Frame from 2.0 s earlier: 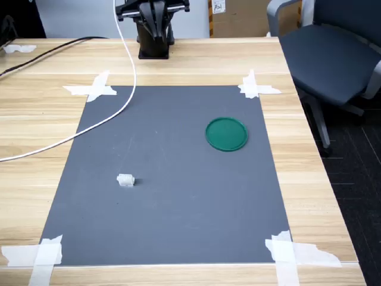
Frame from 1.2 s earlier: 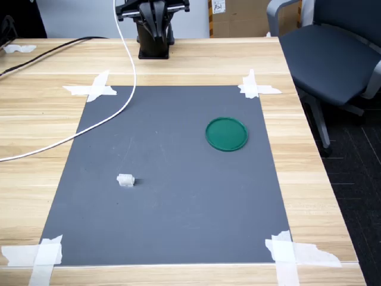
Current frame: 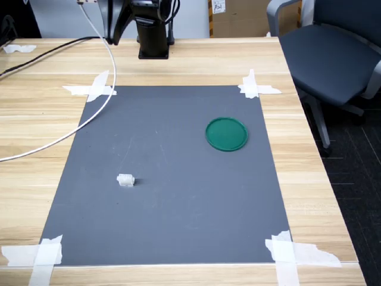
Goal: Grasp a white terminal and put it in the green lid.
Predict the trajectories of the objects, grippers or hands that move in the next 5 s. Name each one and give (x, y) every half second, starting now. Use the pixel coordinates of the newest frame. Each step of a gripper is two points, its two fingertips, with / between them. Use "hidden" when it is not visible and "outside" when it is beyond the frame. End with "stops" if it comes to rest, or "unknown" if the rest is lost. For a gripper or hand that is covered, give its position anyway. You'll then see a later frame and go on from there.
gripper: (115, 45)/(115, 45) (105, 70)/(105, 70) (97, 106)/(89, 109) (114, 131)/(83, 145) (117, 150)/(95, 169) (137, 162)/(116, 182) (135, 168)/(116, 188) (138, 169)/(121, 189) (134, 171)/(117, 191) (132, 173)/(120, 187) (130, 178)/(125, 182)

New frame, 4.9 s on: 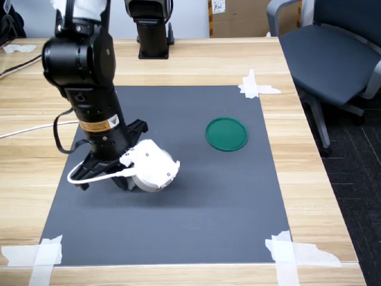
white terminal block: (129, 182) (136, 156) (146, 135) (190, 115) (227, 97) (221, 98) (201, 120) (200, 122) stops
gripper: (129, 180)/(125, 185) (137, 156)/(132, 161) (147, 137)/(142, 141) (187, 117)/(184, 121) (224, 98)/(222, 102) (216, 99)/(215, 103) (221, 96)/(217, 111) (219, 74)/(213, 89) (198, 71)/(191, 85) (200, 75)/(191, 88) (206, 82)/(195, 94)

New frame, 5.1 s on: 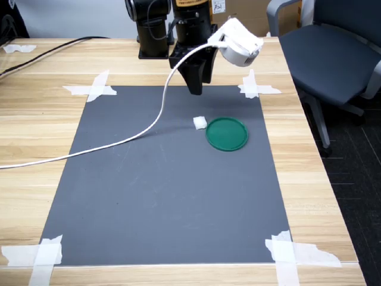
white terminal block: (200, 123) (200, 123) (200, 123) (200, 123) (200, 123) (200, 123) (200, 123) (200, 123) (200, 123) (202, 107) (229, 88)
gripper: (206, 81)/(195, 94) (203, 72)/(190, 85) (198, 76)/(184, 90) (191, 103)/(182, 117) (195, 105)/(186, 120) (199, 108)/(191, 123) (200, 113)/(192, 129) (200, 114)/(192, 130) (199, 116)/(193, 128) (200, 101)/(193, 113) (225, 82)/(220, 94)

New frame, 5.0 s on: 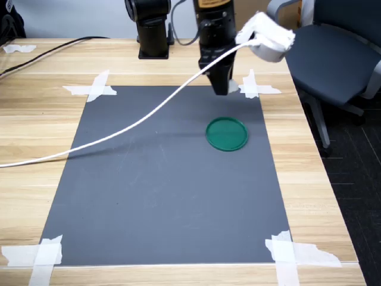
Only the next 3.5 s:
white terminal block: (231, 86) (228, 105) (227, 120) (226, 130) stops
gripper: (227, 80)/(222, 93) (224, 97)/(219, 110) (225, 108)/(220, 121) (227, 104)/(219, 125) (232, 81)/(223, 90) (173, 44)/(173, 44) (147, 8)/(147, 8) (151, 39)/(150, 39)

